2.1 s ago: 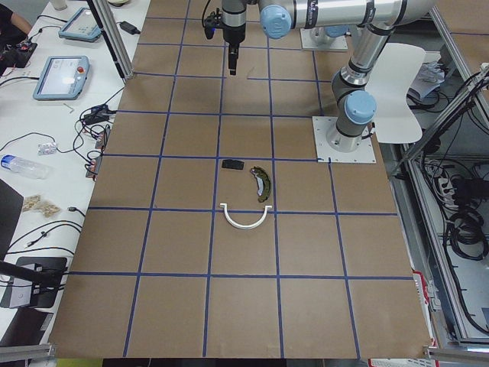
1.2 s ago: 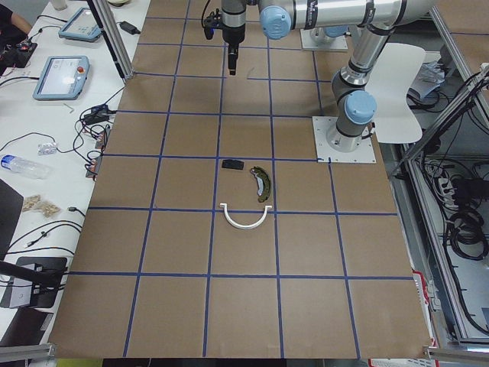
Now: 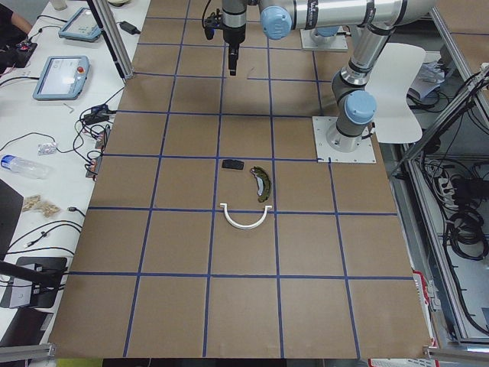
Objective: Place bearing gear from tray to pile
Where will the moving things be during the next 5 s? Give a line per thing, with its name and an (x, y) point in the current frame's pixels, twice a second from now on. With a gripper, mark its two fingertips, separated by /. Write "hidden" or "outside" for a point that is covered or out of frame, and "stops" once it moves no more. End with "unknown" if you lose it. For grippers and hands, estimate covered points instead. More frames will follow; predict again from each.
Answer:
robot's left gripper: (233, 76)/(235, 61) (232, 76)/(234, 61) (230, 78)/(233, 63) (229, 79)/(232, 63) (229, 80)/(231, 64) (229, 80)/(231, 64) (228, 81)/(230, 65) (226, 82)/(230, 67) (225, 82)/(229, 67) stops

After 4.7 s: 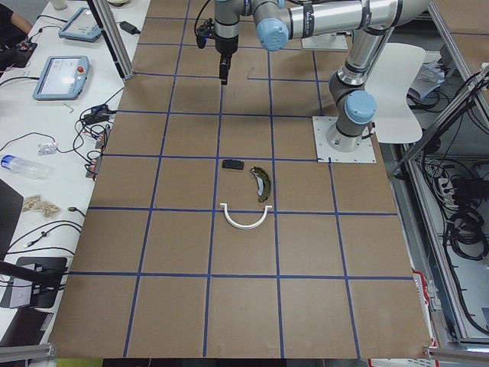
small black bearing gear: hidden hidden hidden (245, 73) (244, 78) (243, 86) stops
robot's left gripper: (225, 85)/(228, 69) (224, 86)/(228, 70) (225, 86)/(228, 70) (225, 87)/(228, 71) (224, 89)/(227, 73) (223, 89)/(226, 73) (225, 80)/(228, 65) (230, 78)/(234, 64) (235, 83)/(240, 70) (240, 91)/(244, 79) (241, 90)/(244, 83)
robot's right gripper: outside (234, 0)/outside (234, 40)/(234, 37) (247, 77)/(247, 74) (243, 83)/(244, 79) (227, 60)/(229, 50) (225, 19)/(227, 9) outside outside stops

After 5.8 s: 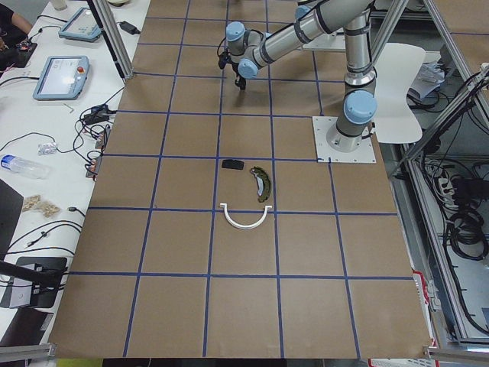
small black bearing gear: (243, 86) (232, 93) (220, 101) (214, 118) (222, 160) (226, 167) (230, 174) stops
small black bearing gear: hidden hidden hidden hidden (225, 40) (231, 65) (237, 89) hidden hidden hidden (238, 98)
robot's left gripper: (243, 90)/(245, 85) (240, 86)/(241, 83) (221, 90)/(222, 86) (215, 128)/(215, 124) (227, 162)/(227, 157) (229, 173)/(230, 168) (231, 177)/(232, 172) (232, 179)/(233, 171) (226, 171)/(229, 152) (212, 128)/(219, 113) (221, 93)/(225, 79)
robot's right gripper: outside outside outside (227, 7)/(227, 4) (227, 41)/(228, 38) (241, 79)/(242, 76) (243, 95)/(244, 91) (223, 73)/(226, 63) (225, 25)/(228, 15) outside outside

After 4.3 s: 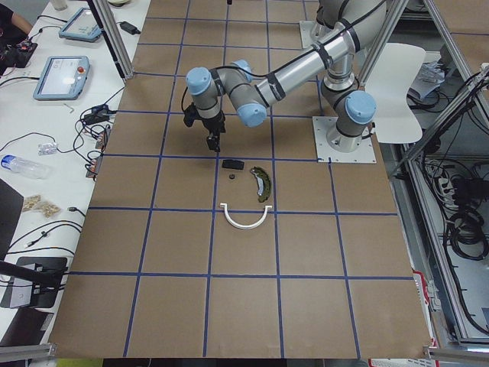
small black bearing gear: hidden hidden (238, 98) (238, 98) (238, 98) (238, 98) (238, 98) (238, 98) (231, 107) (217, 123) (210, 142)
robot's left gripper: (218, 151)/(223, 133) (214, 106)/(220, 91) (231, 88)/(234, 74) (235, 94)/(238, 81) (237, 101)/(240, 89) (238, 103)/(240, 92) (239, 103)/(241, 95) (239, 102)/(240, 96) (232, 102)/(232, 99) (215, 116)/(216, 112) (216, 157)/(217, 152)
robot's right gripper: (230, 5)/outside outside outside outside outside outside outside stops

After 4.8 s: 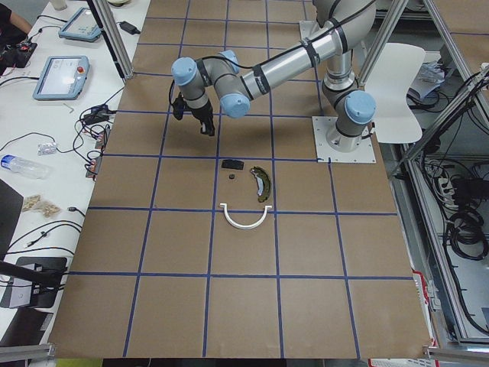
small black bearing gear: (209, 133) (213, 159) (217, 184) (223, 184) (228, 185) (231, 185) (232, 184) stops
robot's left gripper: (214, 143)/(214, 138) (219, 175)/(220, 170) (224, 182)/(225, 177) (230, 183)/(230, 178) (234, 184)/(235, 179) (235, 185)/(235, 179) (227, 189)/(229, 169) (209, 162)/(211, 142) (199, 113)/(203, 95) (212, 85)/(215, 68) (230, 77)/(233, 60)

